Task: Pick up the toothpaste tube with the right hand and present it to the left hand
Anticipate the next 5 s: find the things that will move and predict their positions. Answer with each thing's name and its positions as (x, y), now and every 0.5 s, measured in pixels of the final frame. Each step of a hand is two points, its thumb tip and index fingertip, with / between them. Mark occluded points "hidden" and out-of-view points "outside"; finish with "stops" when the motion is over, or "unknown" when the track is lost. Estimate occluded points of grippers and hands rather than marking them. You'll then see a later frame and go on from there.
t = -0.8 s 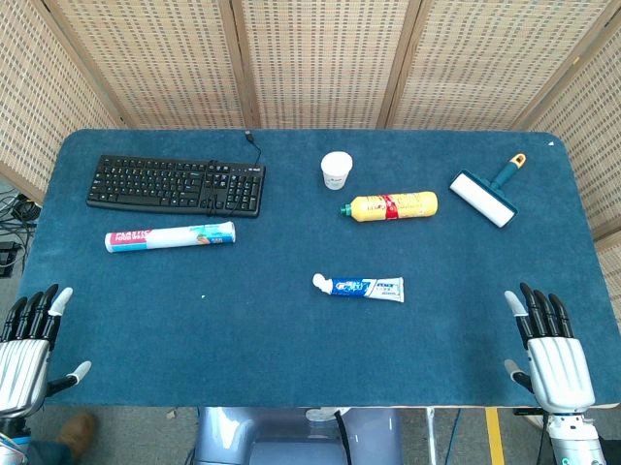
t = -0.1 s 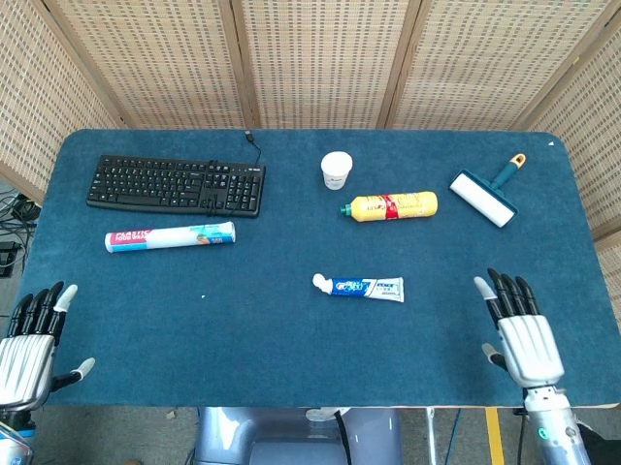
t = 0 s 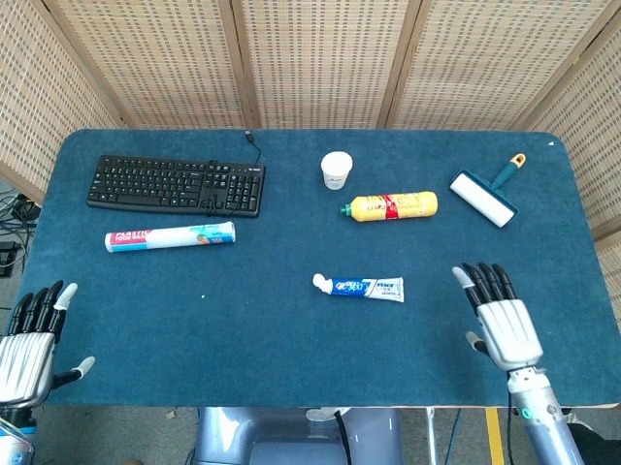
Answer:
blue and white toothpaste tube: (361, 288) (361, 288) (361, 288) (361, 287) (357, 281) (340, 266) (308, 255) (276, 256) (270, 260) (273, 259) (276, 254)
left robot hand: (93, 357)/(76, 284) (94, 353)/(77, 280) (95, 351)/(77, 279) (96, 351)/(78, 278) (98, 348)/(82, 275) (125, 316)/(101, 239) (170, 272)/(148, 195) (219, 250)/(213, 179) (256, 247)/(253, 185) (264, 249)/(261, 191) (251, 244)/(248, 188)
right robot hand: (468, 333)/(454, 268) (407, 306)/(388, 262) (380, 305)/(364, 267) (372, 299)/(359, 272) (370, 290)/(359, 269) (356, 276)/(343, 255) (326, 263)/(313, 243) (296, 264)/(283, 244) (290, 269)/(277, 247) (293, 268)/(279, 246) (295, 264)/(282, 244)

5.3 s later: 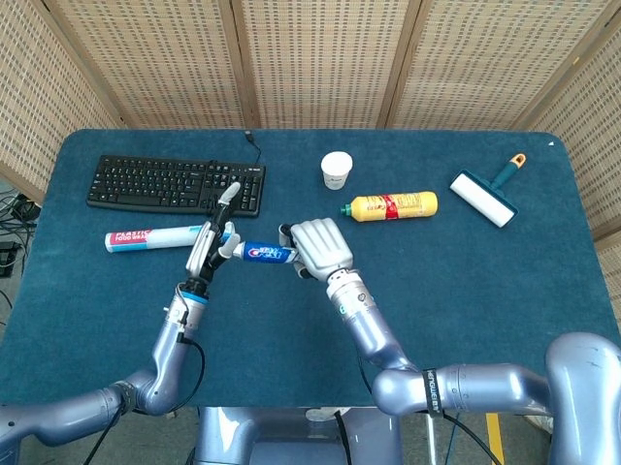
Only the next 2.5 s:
blue and white toothpaste tube: (277, 254) (269, 259) (275, 258) (284, 257) (291, 256) (307, 264)
left robot hand: (238, 235)/(239, 183) (236, 232)/(239, 184) (240, 230)/(241, 183) (251, 227)/(251, 182) (248, 234)/(249, 186) (204, 246)/(192, 188)
right robot hand: (295, 264)/(282, 243) (288, 267)/(275, 246) (293, 268)/(277, 245) (297, 268)/(279, 245) (303, 268)/(285, 244) (319, 274)/(303, 252)

